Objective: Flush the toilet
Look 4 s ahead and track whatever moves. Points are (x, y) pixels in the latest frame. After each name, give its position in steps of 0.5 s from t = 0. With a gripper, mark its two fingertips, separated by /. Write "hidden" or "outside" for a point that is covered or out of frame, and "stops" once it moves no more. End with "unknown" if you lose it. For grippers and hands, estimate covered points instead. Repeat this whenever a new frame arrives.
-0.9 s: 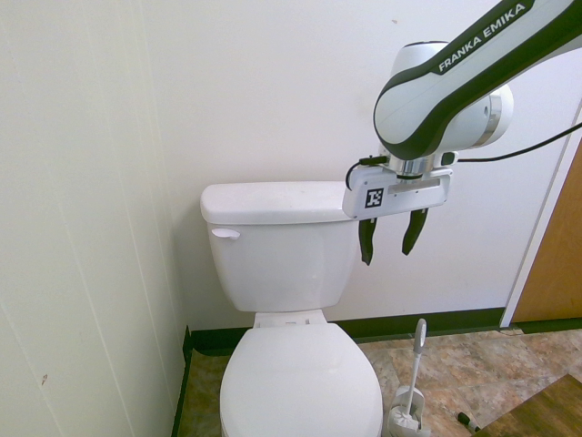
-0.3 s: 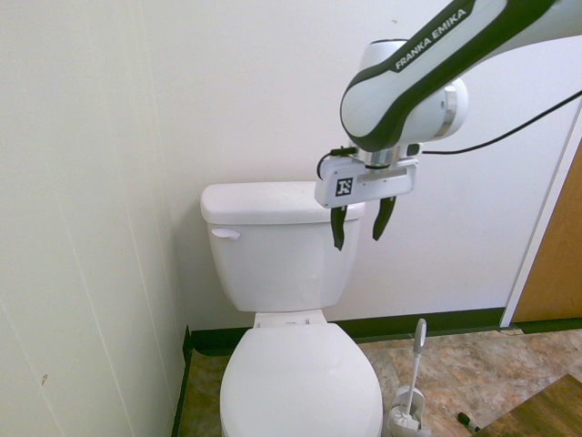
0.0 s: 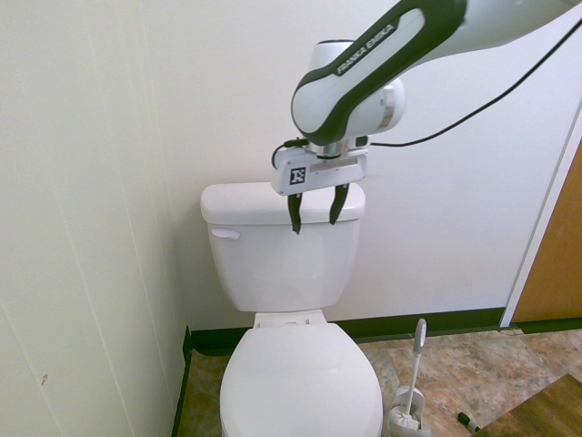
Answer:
robot gripper: (297, 233)/(332, 224) (242, 224)/(277, 216) (221, 222)/(251, 215) (219, 221)/(239, 217) (220, 220)/(227, 219) (220, 230)/(223, 230) (220, 240)/(222, 239) (219, 237)/(222, 236) (220, 226)/(223, 225)

